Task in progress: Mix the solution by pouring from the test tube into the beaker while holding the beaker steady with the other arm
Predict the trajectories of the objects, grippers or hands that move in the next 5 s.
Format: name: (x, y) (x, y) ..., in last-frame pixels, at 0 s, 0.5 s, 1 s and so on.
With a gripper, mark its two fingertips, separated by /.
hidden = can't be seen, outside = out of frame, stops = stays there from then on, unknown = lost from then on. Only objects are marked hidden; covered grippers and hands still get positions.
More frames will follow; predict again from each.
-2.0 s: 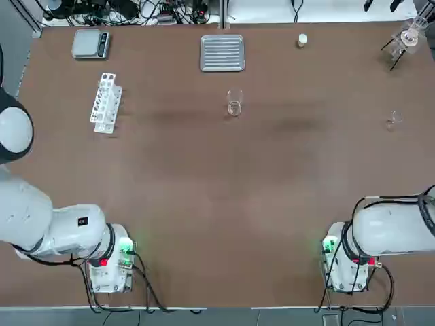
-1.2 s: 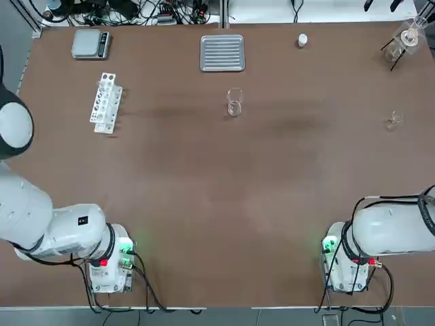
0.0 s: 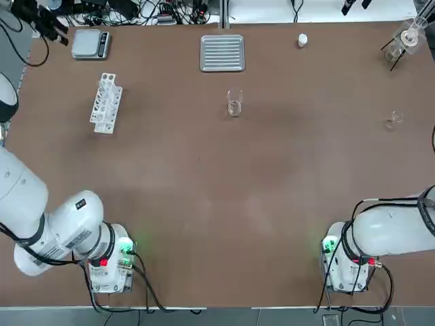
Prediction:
left gripper: (68, 31)/(67, 44) (80, 52)/(75, 69) (85, 60)/(80, 78) (89, 71)/(83, 90) (97, 77)/(92, 96) (104, 78)/(100, 94) (106, 80)/(104, 94) (108, 82)/(105, 95) stops
right gripper: (344, 14)/(364, 8) (340, 0)/(340, 10) (322, 20)/(317, 37) (301, 47)/(301, 65) (283, 69)/(283, 86) (264, 87)/(264, 105) (254, 95)/(255, 114) (252, 94)/(252, 113) (250, 94)/(249, 113) (248, 92)/(246, 111) (246, 90)/(245, 108)

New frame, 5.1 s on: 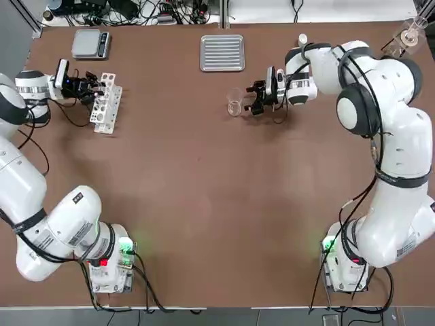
clear glass test tube: (105, 90) (105, 90) (105, 90) (105, 90) (105, 90) (104, 89) (104, 87) (103, 85) (102, 84) (100, 81) (98, 77)
left gripper: (105, 84)/(103, 94) (106, 86)/(105, 92) (106, 86)/(105, 92) (105, 85)/(104, 91) (104, 82)/(103, 88) (103, 79)/(101, 85) (102, 77)/(100, 83) (101, 76)/(100, 82) (100, 74)/(98, 80) (98, 71)/(96, 77) (96, 67)/(95, 73)
right gripper: (246, 90)/(245, 108) (243, 92)/(242, 110) (243, 93)/(241, 111) (242, 95)/(240, 114) (241, 96)/(237, 115) (240, 98)/(236, 115) stops

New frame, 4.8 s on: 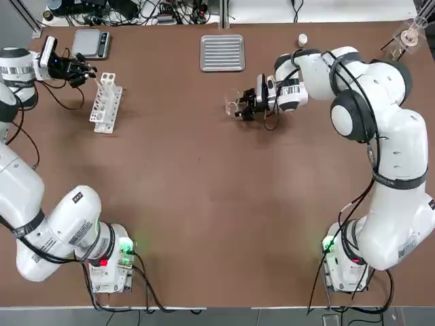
clear glass test tube: (99, 79) (97, 74) (105, 67) (125, 62) (150, 64) (173, 65) (187, 68) (201, 73) (212, 82) (216, 87) (216, 89)
left gripper: (97, 69)/(95, 75) (95, 65)/(94, 71) (104, 57)/(103, 63) (126, 52)/(124, 58) (153, 53)/(150, 60) (177, 54)/(175, 60) (192, 57)/(190, 63) (207, 61)/(205, 67) (219, 72)/(217, 78) (223, 80)/(220, 86) (224, 83)/(221, 89)

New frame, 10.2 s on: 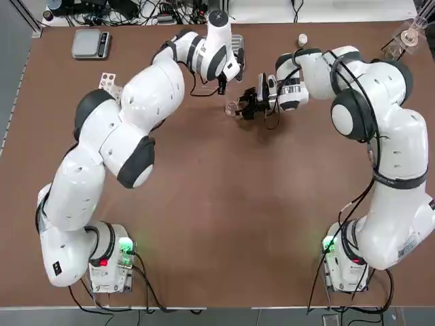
clear glass test tube: (217, 89) (218, 88) (218, 87) (219, 87) (219, 86) (220, 86) (220, 86) (219, 85) (206, 68) (185, 45) (155, 35)
left gripper: (223, 90)/(222, 94) (222, 90)/(221, 95) (222, 90)/(221, 94) (222, 90)/(221, 94) (223, 90)/(221, 94) (223, 90)/(222, 94) (223, 90)/(222, 94) (223, 89)/(222, 93) (213, 69)/(212, 74) (195, 43)/(194, 48) (165, 29)/(163, 35)

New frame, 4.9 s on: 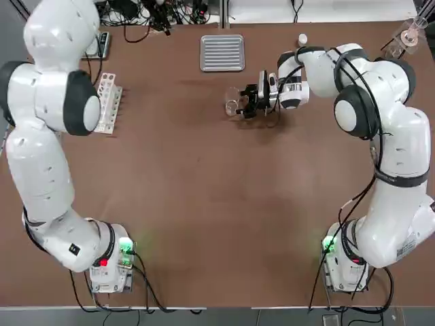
clear glass test tube: (159, 35) (137, 35) (121, 44) (103, 60) (96, 73) (94, 74) (95, 77) (98, 82) (100, 86) (102, 88) (103, 89)
left gripper: (170, 30)/(168, 35) (145, 27)/(143, 33) (126, 37)/(123, 43) (103, 51)/(101, 57) (94, 60)/(92, 67) (90, 63)/(89, 70) (92, 67)/(90, 73) (94, 72)/(93, 79) (97, 76)/(95, 83) (100, 78)/(98, 85) (102, 80)/(100, 87)
right gripper: (241, 93)/(237, 111) (241, 90)/(239, 109) (245, 83)/(243, 102) (254, 71)/(252, 91) (265, 61)/(262, 79) (279, 41)/(273, 57) (291, 26)/(284, 41) (291, 14)/(287, 29) (292, 17)/(306, 25) (302, 13)/(319, 18) (314, 6)/(332, 11)

